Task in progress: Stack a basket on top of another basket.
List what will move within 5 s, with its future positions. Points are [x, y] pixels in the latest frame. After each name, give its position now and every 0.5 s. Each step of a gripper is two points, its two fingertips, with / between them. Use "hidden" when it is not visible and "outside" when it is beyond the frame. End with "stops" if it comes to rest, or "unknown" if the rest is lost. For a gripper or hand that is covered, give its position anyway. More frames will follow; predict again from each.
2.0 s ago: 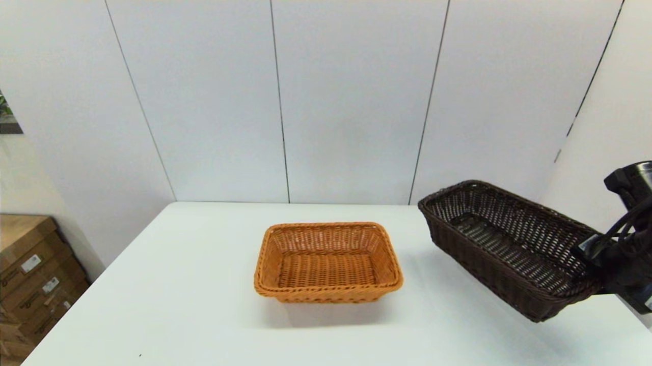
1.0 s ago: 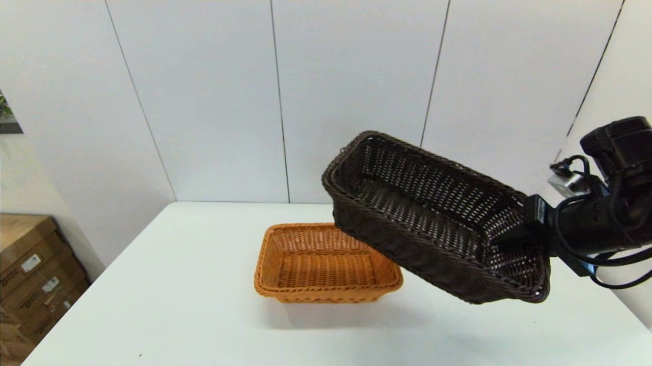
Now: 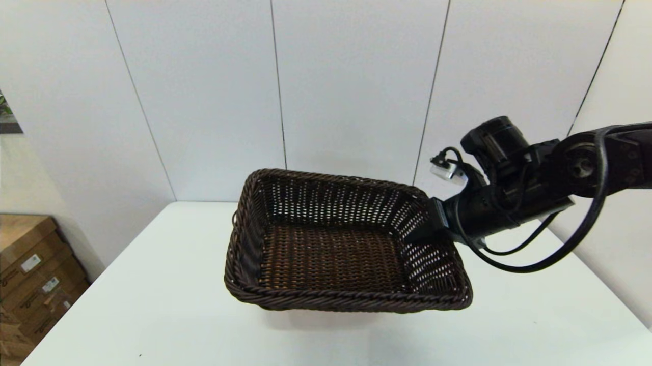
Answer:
dark brown wicker basket: [341, 243] [325, 237] [314, 226] [310, 230] [308, 233] [316, 227] [324, 225] [327, 231] [329, 234] [326, 232] [326, 238]
robot's right gripper: [411, 241]/[416, 243] [390, 234]/[395, 235] [378, 223]/[383, 224] [365, 225]/[370, 226] [365, 227]/[370, 228] [371, 223]/[376, 224] [379, 223]/[383, 224] [380, 227]/[385, 228] stops

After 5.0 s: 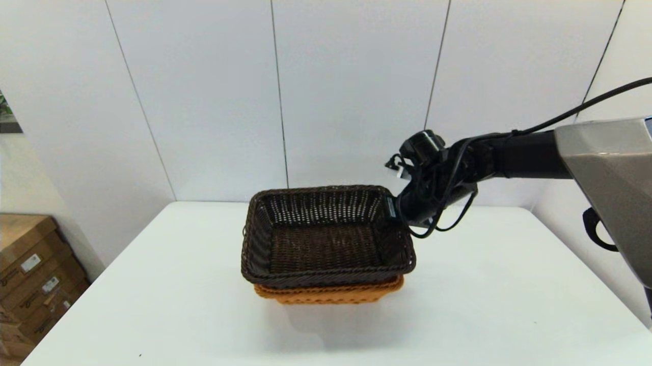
robot's right gripper: [381, 228]/[386, 228] [381, 222]/[386, 222] [376, 212]/[381, 212] [376, 217]/[380, 217] [377, 218]/[382, 218] [378, 219]/[383, 219] [381, 223]/[387, 224] [382, 226]/[387, 227] [381, 229]/[387, 230] stops

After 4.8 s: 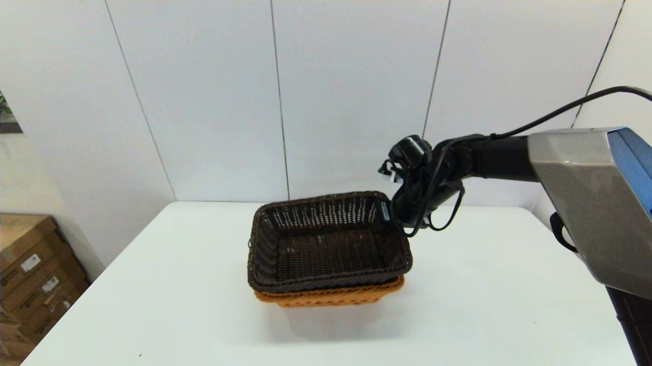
robot's right gripper: [381, 231]/[386, 232] [373, 231]/[393, 232] [373, 226]/[403, 229] [410, 205]/[445, 212] [462, 214]/[507, 223] [541, 248]/[603, 258] [632, 314]/outside outside outside outside outside

